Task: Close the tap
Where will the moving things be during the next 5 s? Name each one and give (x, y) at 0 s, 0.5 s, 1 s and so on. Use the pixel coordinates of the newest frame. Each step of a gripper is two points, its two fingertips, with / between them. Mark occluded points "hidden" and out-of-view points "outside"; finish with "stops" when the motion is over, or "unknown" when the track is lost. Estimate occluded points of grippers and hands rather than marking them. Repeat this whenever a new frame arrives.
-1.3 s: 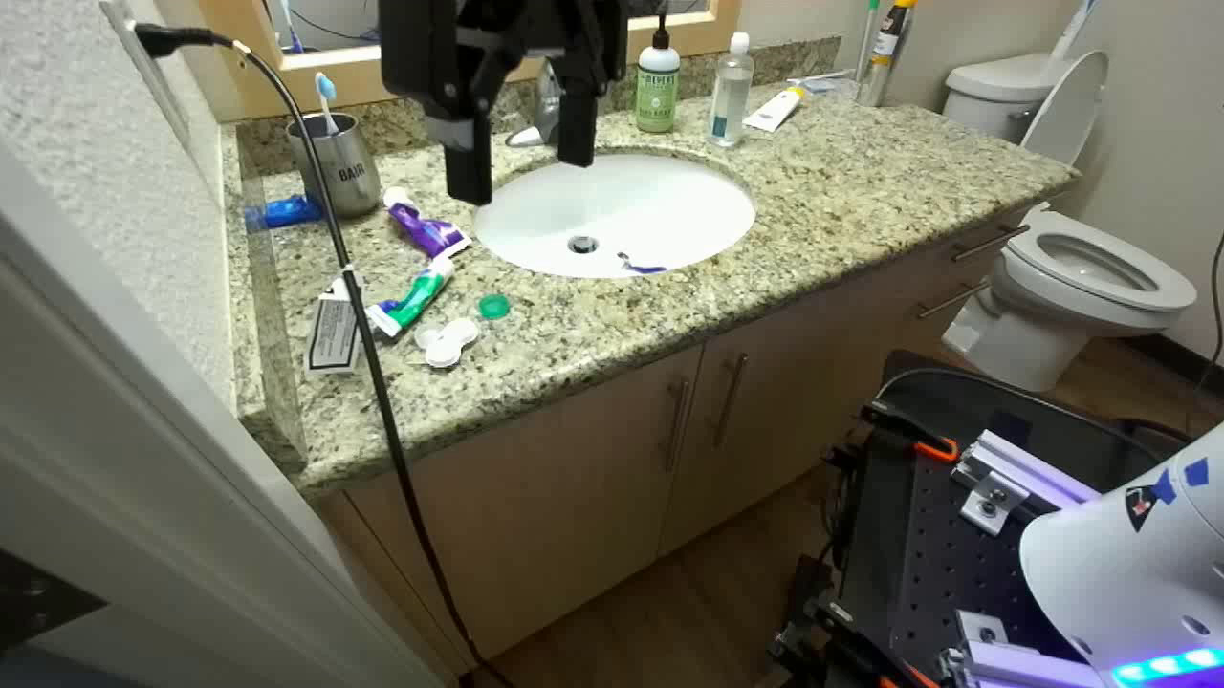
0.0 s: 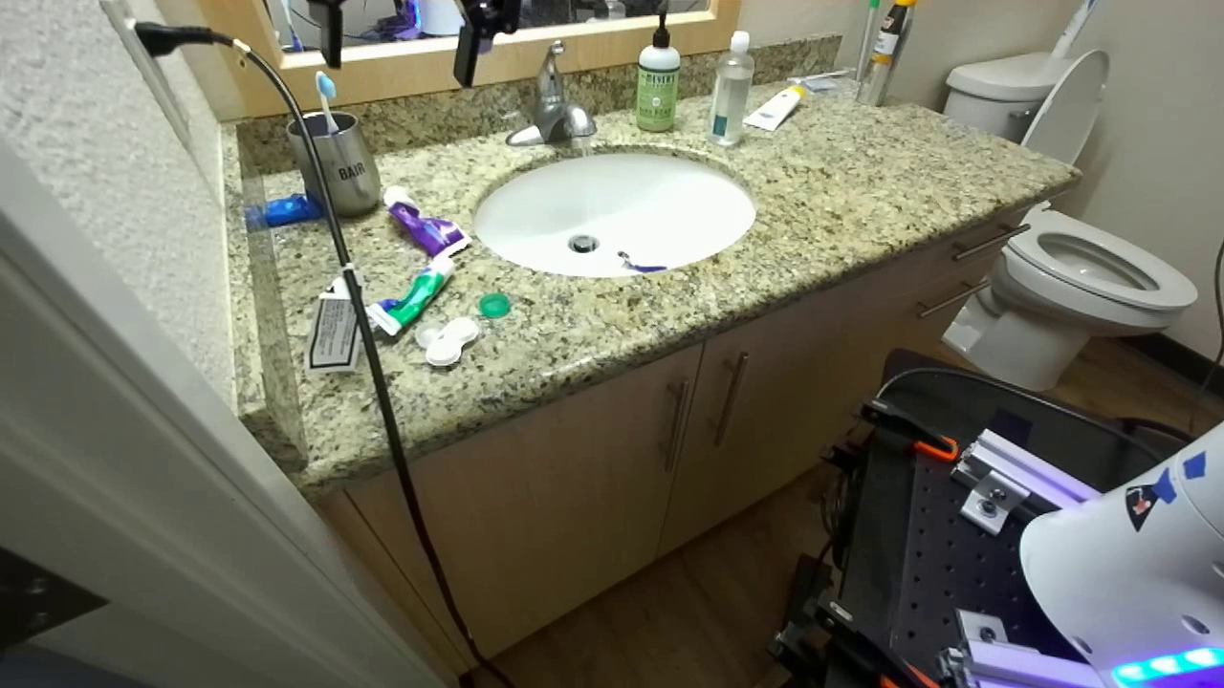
gripper: (456, 74)/(338, 57) outside outside outside outside outside outside (624, 19)/(569, 12) (607, 51)/(555, 44) (618, 63)/(565, 68) (632, 54)/(580, 68)

